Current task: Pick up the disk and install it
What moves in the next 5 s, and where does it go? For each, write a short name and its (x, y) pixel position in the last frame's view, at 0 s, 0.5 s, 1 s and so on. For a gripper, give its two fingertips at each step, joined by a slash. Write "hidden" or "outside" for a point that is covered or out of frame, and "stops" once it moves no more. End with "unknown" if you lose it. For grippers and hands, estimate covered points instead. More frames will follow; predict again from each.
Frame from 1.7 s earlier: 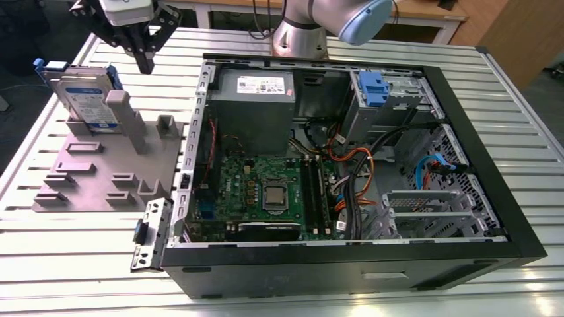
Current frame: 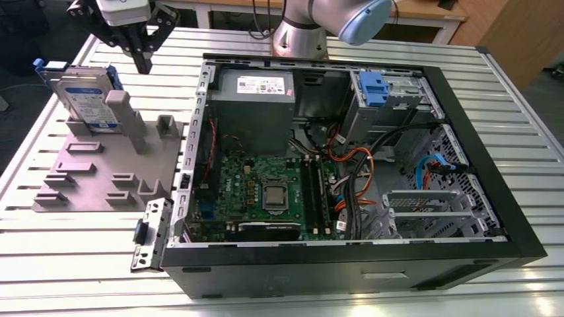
gripper: (148, 68)/(148, 68) (146, 66)/(146, 66) (139, 65)/(139, 65) (130, 65)/(129, 65) (122, 65)/(121, 65) (117, 65)/(117, 65) (113, 65)/(113, 65) (109, 65)/(109, 65) (106, 65)/(105, 65) (103, 65)/(103, 65) (101, 65)/(100, 65)

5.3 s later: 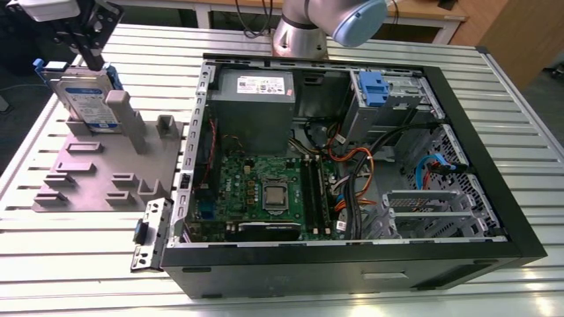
gripper: (100, 65)/(99, 65) (99, 65)/(98, 65) (98, 65)/(98, 65) (98, 65)/(98, 65) (96, 66)/(95, 66) (87, 66)/(87, 66) (79, 65)/(79, 65) (74, 62)/(74, 62) (70, 59)/(69, 59) (62, 57)/(61, 57) (58, 58)/(58, 58)

